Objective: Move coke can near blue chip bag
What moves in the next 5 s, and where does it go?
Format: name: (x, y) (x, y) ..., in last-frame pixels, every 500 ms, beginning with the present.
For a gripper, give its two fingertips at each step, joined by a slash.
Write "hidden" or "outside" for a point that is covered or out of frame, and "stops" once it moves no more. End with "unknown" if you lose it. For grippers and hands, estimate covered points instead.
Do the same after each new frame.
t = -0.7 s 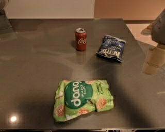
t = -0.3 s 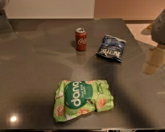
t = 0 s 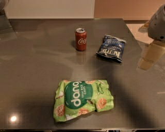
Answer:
red coke can: (81, 39) (81, 39) (81, 39) (81, 39) (81, 39) (81, 39) (81, 39) (81, 39) (81, 39) (82, 38) (87, 36)
robot gripper: (141, 70)/(139, 30) (126, 58)/(130, 25) (114, 50)/(121, 22) (103, 44)/(112, 21) (95, 42)/(104, 22) (89, 42)/(98, 23) (84, 43)/(93, 24) (80, 43)/(88, 27) (78, 40)/(81, 33) (79, 39)/(83, 31) (84, 37)/(88, 30)

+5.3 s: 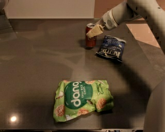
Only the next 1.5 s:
red coke can: (91, 35) (94, 37) (97, 39) (97, 39)
robot gripper: (88, 36)/(92, 29) (91, 37)/(94, 30) (94, 39)/(97, 32) (93, 41)/(99, 30)

